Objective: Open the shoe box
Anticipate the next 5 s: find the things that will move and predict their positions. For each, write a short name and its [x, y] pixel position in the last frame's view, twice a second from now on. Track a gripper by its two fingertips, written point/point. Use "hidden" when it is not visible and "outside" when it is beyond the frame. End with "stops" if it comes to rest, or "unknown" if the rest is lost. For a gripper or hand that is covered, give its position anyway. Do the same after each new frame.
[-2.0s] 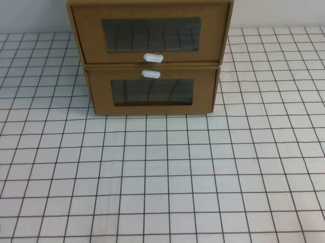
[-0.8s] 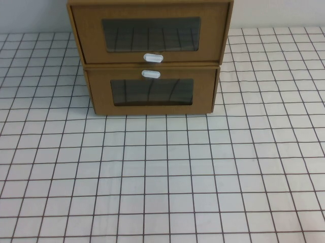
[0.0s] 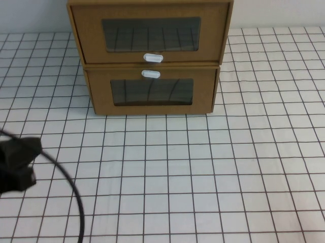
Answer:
right gripper: outside outside outside outside outside outside outside [208, 94]/[206, 110] [168, 75]/[161, 94] [157, 64]/[152, 81] [162, 56]/[157, 73]

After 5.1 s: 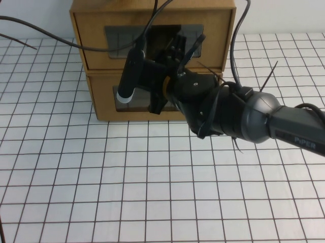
brown cardboard shoe box drawer with window: [153, 39] [153, 39] [153, 39] [153, 39] [153, 39] [153, 39] [153, 39] [154, 40] [154, 43] [155, 46] [155, 47]
right gripper: [164, 55]/[158, 72] [162, 55]/[157, 71] [158, 57]/[154, 71] [155, 60]/[152, 73] [160, 57]/[156, 71] [157, 59]/[155, 68] [157, 60]/[155, 66] [158, 61]/[156, 67] [158, 68]/[157, 74] [161, 86]/[160, 92] [163, 88]/[161, 95]

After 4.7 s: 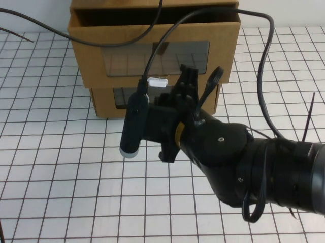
brown cardboard shoe box drawer with window: [155, 47] [155, 47] [155, 48] [155, 48] [155, 49] [155, 47] [154, 47] [155, 52] [159, 63] [159, 66] [157, 68]
right gripper: [164, 95]/[161, 101] [163, 84]/[161, 91] [164, 83]/[161, 91] [164, 81]/[162, 90] [165, 80]/[162, 90] [164, 78]/[162, 85] [162, 77]/[161, 83] [162, 93]/[161, 99] [169, 115]/[168, 121] [201, 100]/[202, 106] [239, 75]/[242, 81]

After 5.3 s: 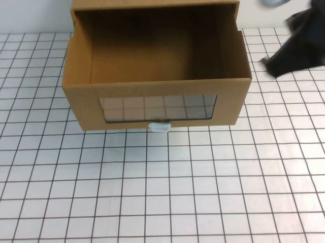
left gripper: outside outside outside [8, 201]/[16, 202] [10, 203]/[18, 205] [12, 206]/[19, 207] [12, 206]/[20, 208] [12, 206]/[20, 208] [12, 207]/[20, 208] [9, 207]/[15, 208] [2, 207]/[3, 209]

